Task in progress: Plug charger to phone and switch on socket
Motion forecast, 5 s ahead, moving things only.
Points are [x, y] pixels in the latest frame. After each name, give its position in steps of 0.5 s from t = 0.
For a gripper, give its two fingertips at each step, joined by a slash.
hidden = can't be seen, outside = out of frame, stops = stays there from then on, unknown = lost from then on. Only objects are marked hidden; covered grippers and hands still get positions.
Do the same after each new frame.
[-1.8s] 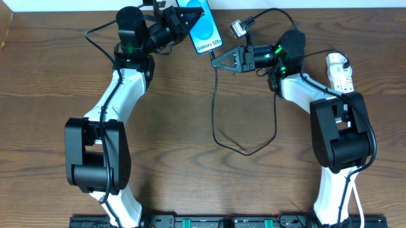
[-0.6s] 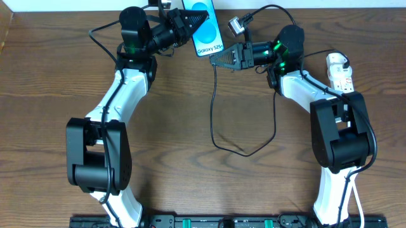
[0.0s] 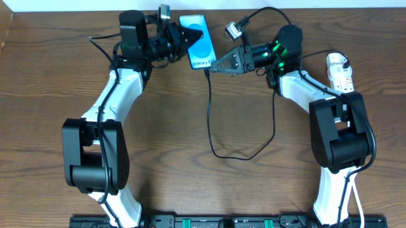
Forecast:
blue-screen Galaxy smartphone: [198, 42] [197, 70] [191, 75] [192, 86] [190, 87] [189, 92] stops
black charger cable: [270, 141] [269, 144] [269, 144] [271, 146] [271, 146] [271, 148] [272, 148] stops
robot's left gripper: [202, 37]/[202, 36] [202, 67]/[202, 66] [196, 69]/[196, 69] [196, 81]/[197, 81] [194, 83]/[194, 83] [193, 87]/[194, 87] [191, 89]/[192, 89] [189, 92]/[195, 88] [181, 90]/[190, 85] [161, 90]/[171, 83] [148, 61]/[162, 56]
robot's right gripper: [214, 65]/[209, 67] [212, 70]/[208, 76] [213, 73]/[213, 80] [213, 81]/[222, 88] [225, 69]/[252, 67] [231, 70]/[254, 68] [231, 70]/[254, 68] [229, 70]/[254, 68] [228, 71]/[253, 68] [230, 71]/[249, 69] [299, 61]/[299, 61]

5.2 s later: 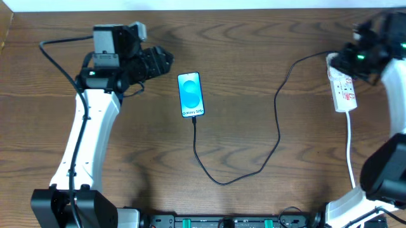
robot's right gripper: [329, 63]/[329, 63] [362, 83]/[362, 83] [351, 81]/[351, 81] [344, 78]/[344, 78] [343, 78]/[343, 78] [341, 79]/[341, 79] [340, 79]/[340, 79] [340, 79]/[340, 79] [337, 82]/[337, 82] [316, 88]/[316, 88] [359, 67]/[360, 68]

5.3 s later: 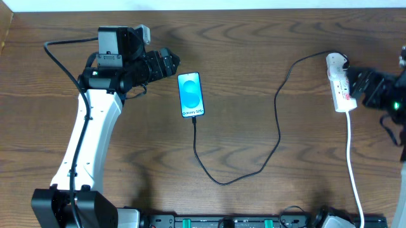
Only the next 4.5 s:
robot's left gripper: [156, 66]/[179, 59] [156, 66]/[179, 59] [156, 66]/[179, 59] [156, 66]/[179, 59] [156, 66]/[179, 59] [156, 66]/[179, 59] [139, 66]/[166, 60] [116, 88]/[148, 91] [116, 126]/[146, 126] [115, 129]/[144, 128]
robot's right gripper: [351, 70]/[380, 78] [345, 94]/[378, 101] [335, 100]/[376, 97] [310, 123]/[347, 120] [304, 128]/[340, 124] stops

